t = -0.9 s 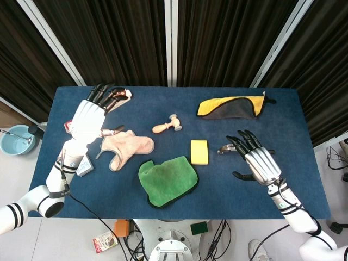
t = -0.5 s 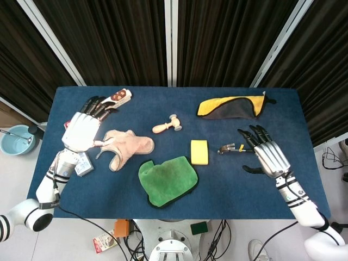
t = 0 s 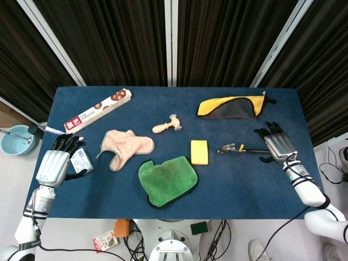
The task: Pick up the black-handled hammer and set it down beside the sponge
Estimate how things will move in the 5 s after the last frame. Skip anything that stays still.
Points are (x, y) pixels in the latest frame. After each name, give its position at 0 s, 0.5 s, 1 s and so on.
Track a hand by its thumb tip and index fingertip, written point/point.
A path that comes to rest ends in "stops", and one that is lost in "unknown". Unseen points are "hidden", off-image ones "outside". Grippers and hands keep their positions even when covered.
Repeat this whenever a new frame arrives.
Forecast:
black-handled claw hammer: (244, 150) (244, 150) (244, 148) (245, 148) (245, 147) (246, 145) (240, 145) (227, 148) stops
left robot hand: (86, 170)/(86, 144) (84, 173)/(83, 147) (86, 172)/(85, 145) (86, 172)/(86, 146) (86, 174)/(86, 147) (87, 176)/(88, 149) (88, 176)/(88, 149) (87, 176)/(88, 150) (88, 176)/(89, 150) stops
right robot hand: (259, 158)/(254, 131) (243, 153)/(238, 145) (241, 154)/(236, 146) (241, 153)/(237, 146) (240, 152)/(237, 146) (239, 150)/(236, 143) (233, 150)/(229, 142) (220, 153)/(216, 145) stops

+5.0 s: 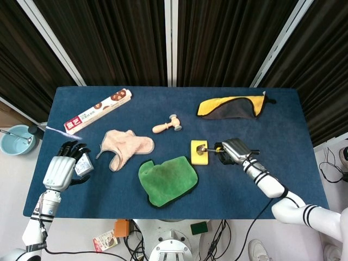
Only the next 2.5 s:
black-handled claw hammer: (226, 151) (237, 142) (243, 145) (240, 151) (238, 156) (238, 156)
left robot hand: (90, 176)/(90, 151) (89, 176)/(90, 151) (91, 176)/(92, 151) (88, 176)/(89, 150) (77, 174)/(76, 148) (63, 172)/(60, 145)
right robot hand: (219, 154)/(215, 147) (229, 147)/(225, 139) (236, 149)/(233, 141) (238, 154)/(235, 130) (259, 157)/(262, 124) (289, 158)/(301, 125)

